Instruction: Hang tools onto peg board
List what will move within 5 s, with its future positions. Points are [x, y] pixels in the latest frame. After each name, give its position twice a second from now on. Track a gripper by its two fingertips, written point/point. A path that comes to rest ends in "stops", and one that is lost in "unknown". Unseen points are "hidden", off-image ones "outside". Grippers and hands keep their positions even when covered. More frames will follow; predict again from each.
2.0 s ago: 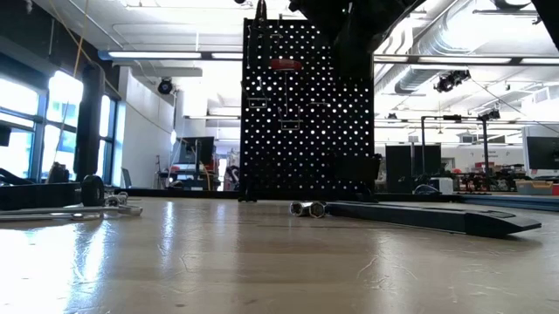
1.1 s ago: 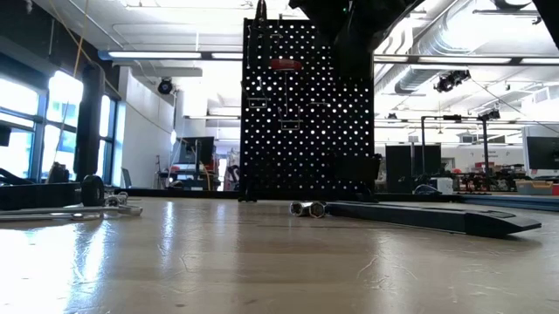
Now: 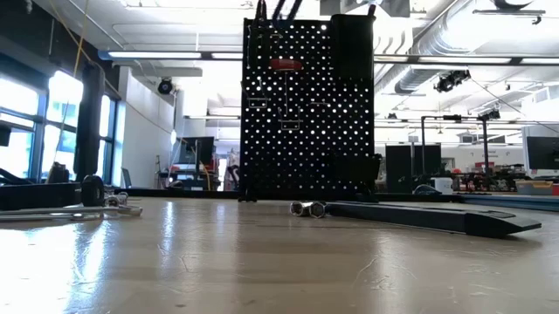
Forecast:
blue-handled scissors: [286, 9] [296, 16] [274, 17] [266, 19] [262, 18] [264, 19] [281, 10] hidden hidden hidden hidden
robot's left gripper: outside outside outside [249, 18]/[248, 5] [240, 30]/[238, 19] [239, 31]/[239, 31] [243, 19]/[243, 19] outside outside outside outside
robot's right gripper: outside [296, 1]/[295, 1] [279, 10]/[279, 10] [274, 14]/[274, 14] [273, 10]/[273, 10] [276, 13]/[275, 13] [286, 19]/[282, 18] outside outside outside outside

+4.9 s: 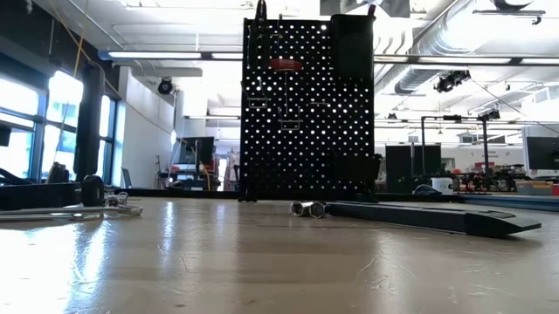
robot's left gripper: outside outside outside outside outside outside outside [268, 7]/outside [267, 6]/outside [243, 47]/[240, 35] [236, 49]/[231, 36]
robot's right gripper: outside outside outside outside outside outside outside outside outside [356, 21]/[357, 22] [358, 22]/[360, 26]

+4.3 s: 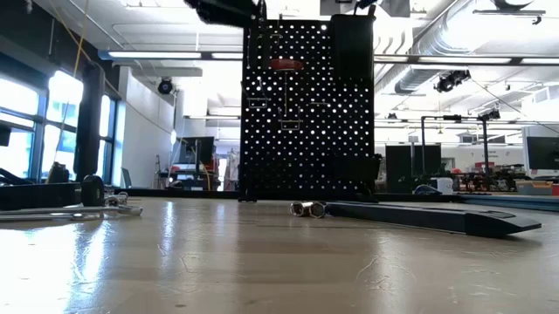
blue-handled scissors: [363, 4] [366, 9] [368, 14] [370, 19] stops
chrome socket: [300, 208] [300, 208] [300, 208] [300, 208] [300, 208] [300, 208] [300, 208] [305, 208] [308, 208] [313, 208] [320, 208]
chrome socket: [316, 210] [316, 210] [316, 210] [316, 210] [316, 210] [316, 210] [316, 210] [322, 210] [327, 210] [330, 210] [335, 210]
robot's left gripper: [257, 26]/[258, 13] [237, 49]/[232, 36] [230, 55]/[223, 42] [229, 55]/[219, 40] [226, 115]/[199, 102] [266, 155]/[249, 156] [292, 163]/[278, 165] [302, 196]/[300, 205] [311, 192]/[309, 197] [318, 216]/[318, 220] [314, 222]/[313, 224]
robot's right gripper: [359, 15]/[359, 15] [357, 22]/[358, 23] [357, 17]/[360, 22] outside outside [417, 41]/[411, 55] [386, 139]/[381, 149] [385, 158]/[381, 166] [381, 158]/[378, 165] stops

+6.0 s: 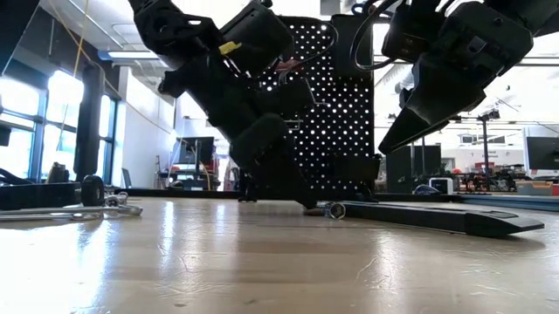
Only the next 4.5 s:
chrome socket: [314, 209] [318, 209] [320, 209] [322, 209] [310, 206] [315, 143] [324, 79] [326, 66] [328, 54] [329, 50]
robot's left gripper: [309, 199]/[311, 204] [311, 217]/[312, 221] [314, 216]/[317, 220] [312, 216]/[314, 218] [302, 213]/[303, 215] [305, 129]/[303, 127] [316, 82]/[314, 77] [319, 68]/[317, 62] [322, 61]/[320, 55] [324, 57]/[322, 51]
robot's right gripper: [385, 155]/[381, 161] [383, 154]/[379, 160] [383, 154]/[379, 160] [383, 154]/[379, 160] [383, 149]/[377, 153] [361, 92]/[351, 86] [348, 79]/[339, 73] [336, 71]/[329, 66] [330, 69]/[325, 65] [327, 64]/[323, 62]

